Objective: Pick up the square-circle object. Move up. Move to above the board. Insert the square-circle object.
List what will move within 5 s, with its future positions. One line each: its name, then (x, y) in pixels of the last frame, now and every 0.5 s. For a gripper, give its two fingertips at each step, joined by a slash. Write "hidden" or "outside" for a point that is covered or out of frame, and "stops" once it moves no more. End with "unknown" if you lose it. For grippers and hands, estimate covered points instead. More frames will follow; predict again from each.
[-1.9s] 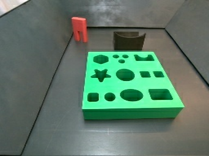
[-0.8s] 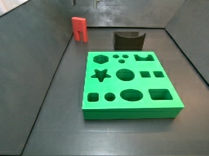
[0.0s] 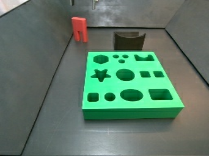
red square-circle peg: (80, 29) (80, 29) (80, 29) (80, 29) (80, 29) (80, 29) (81, 29) (81, 28) (80, 27) (80, 21) (77, 11)
gripper: (94, 9)/(75, 6) (90, 12)/(72, 9) (91, 16)/(73, 13) (90, 21)/(73, 18) (90, 28)/(74, 24) (90, 30)/(74, 27) (90, 31)/(74, 28) (86, 29)/(78, 28) (85, 28)/(78, 27) (85, 23)/(78, 22) (83, 13)/(75, 12)

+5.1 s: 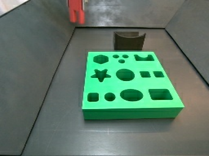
red square-circle peg: (76, 9) (73, 1) hidden hidden hidden hidden hidden hidden hidden (108, 14) (115, 40)
gripper: (82, 9)/(74, 8) outside outside outside outside outside outside outside outside (118, 2)/(98, 1) (126, 43)/(107, 42)

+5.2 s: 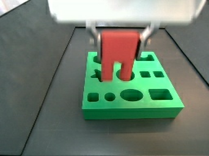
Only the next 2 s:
red square-circle peg: (119, 53) (108, 75) (104, 77) (102, 81) (103, 88)
gripper: (128, 58)/(110, 58) (119, 77)/(101, 78) (110, 80)/(93, 81) (112, 82)/(95, 83) (111, 92)/(95, 91)

